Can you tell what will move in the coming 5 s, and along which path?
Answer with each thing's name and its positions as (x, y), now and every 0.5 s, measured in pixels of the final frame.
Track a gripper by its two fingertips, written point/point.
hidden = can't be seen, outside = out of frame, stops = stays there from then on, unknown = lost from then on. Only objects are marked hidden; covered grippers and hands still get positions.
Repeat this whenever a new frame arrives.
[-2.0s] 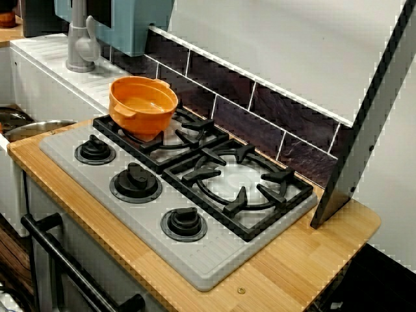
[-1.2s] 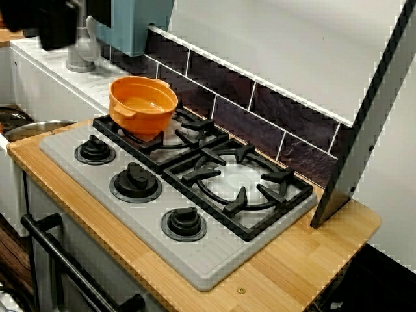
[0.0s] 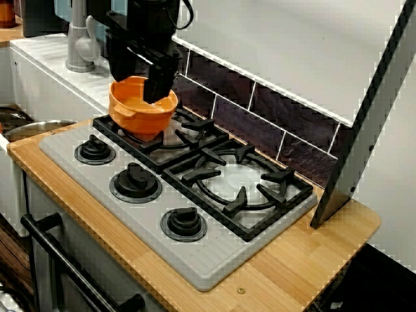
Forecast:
orange pot: (143, 106) (143, 106) (143, 106) (143, 106) (143, 106) (143, 106) (143, 106) (142, 106) (135, 101) (120, 101) (121, 92)
black robot gripper: (120, 80)/(150, 102) (132, 82)/(161, 105) (138, 85)/(166, 107) (141, 89)/(167, 110) (141, 94)/(167, 114) (140, 98)/(167, 118) (137, 101)/(163, 122) (133, 105)/(160, 125) (140, 111)/(152, 120) (137, 111)/(144, 118) (139, 101)/(147, 106)

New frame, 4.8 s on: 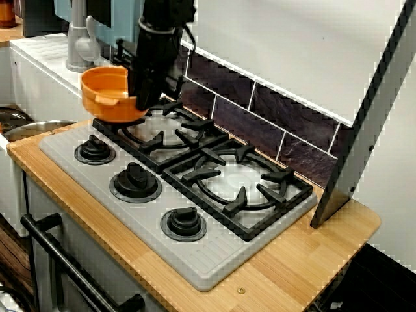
orange pot: (116, 94) (130, 88) (143, 82) (162, 93) (184, 114) (202, 131) (218, 144) (230, 158) (229, 162) stops
black robot gripper: (134, 104)/(141, 110) (148, 96)/(156, 101) (162, 87)/(171, 93) (181, 97)/(191, 103) (204, 120)/(214, 126) (222, 133)/(233, 142) (237, 141)/(249, 151) (245, 148)/(264, 161) (231, 137)/(263, 156) (211, 111)/(247, 129) (186, 105)/(221, 122)

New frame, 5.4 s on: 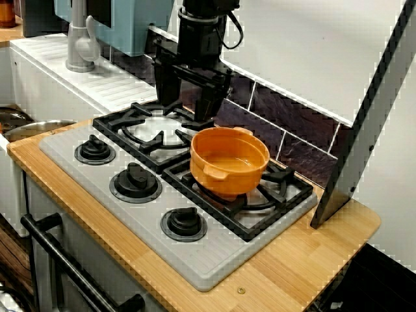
orange pot: (229, 162) (229, 162) (230, 162) (230, 162) (231, 162) (227, 145) (213, 109) (188, 78) (167, 71) (156, 77) (162, 79)
black robot gripper: (166, 105)/(200, 122) (177, 117)/(212, 135) (184, 132)/(214, 149) (187, 139)/(207, 151) (190, 147)/(200, 153) (186, 130)/(196, 135) (172, 94)/(182, 98) (146, 65)/(157, 69) (127, 59)/(137, 63) (118, 66)/(128, 69) (124, 70)/(135, 71)

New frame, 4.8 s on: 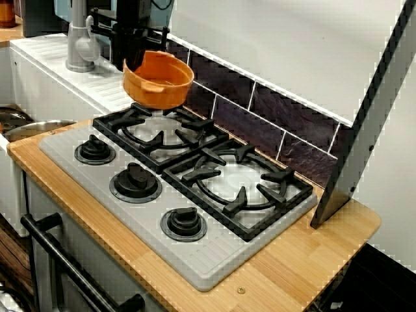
orange pot: (158, 79) (161, 86) (158, 96) (154, 104) (152, 107) stops
black robot gripper: (121, 69)/(131, 71) (123, 76)/(134, 78) (121, 85)/(133, 86) (118, 89)/(133, 91) (110, 89)/(139, 97) (106, 87)/(141, 99) (115, 74)/(152, 85) (129, 62)/(168, 71) (156, 62)/(194, 73) (161, 82)/(197, 95) (163, 90)/(198, 103)

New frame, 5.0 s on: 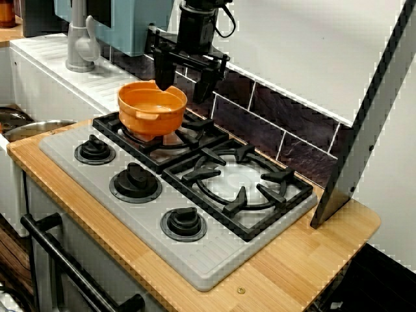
orange pot: (152, 108) (152, 108) (152, 108) (144, 106) (136, 104) (136, 95) (140, 82) (160, 97) (179, 112) (199, 126) (207, 137)
black robot gripper: (163, 90)/(198, 103) (161, 99)/(195, 113) (160, 106)/(188, 119) (161, 112)/(174, 119) (157, 111)/(166, 117) (157, 99)/(167, 104) (162, 83)/(173, 88) (182, 99)/(192, 105) (201, 115)/(211, 121) (220, 131)/(231, 138) (228, 139)/(239, 146)

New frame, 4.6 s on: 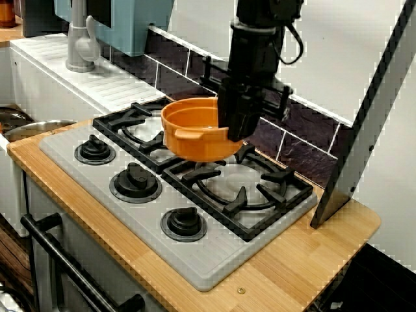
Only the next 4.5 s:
orange pot: (203, 129) (208, 139) (214, 148) (218, 157) stops
black robot gripper: (224, 135)/(235, 141) (229, 140)/(241, 147) (234, 145)/(247, 154) (230, 148)/(253, 159) (212, 151)/(248, 169) (187, 105)/(225, 121) (169, 99)/(207, 117) (161, 104)/(197, 120) (162, 114)/(196, 131) (160, 125)/(194, 143)

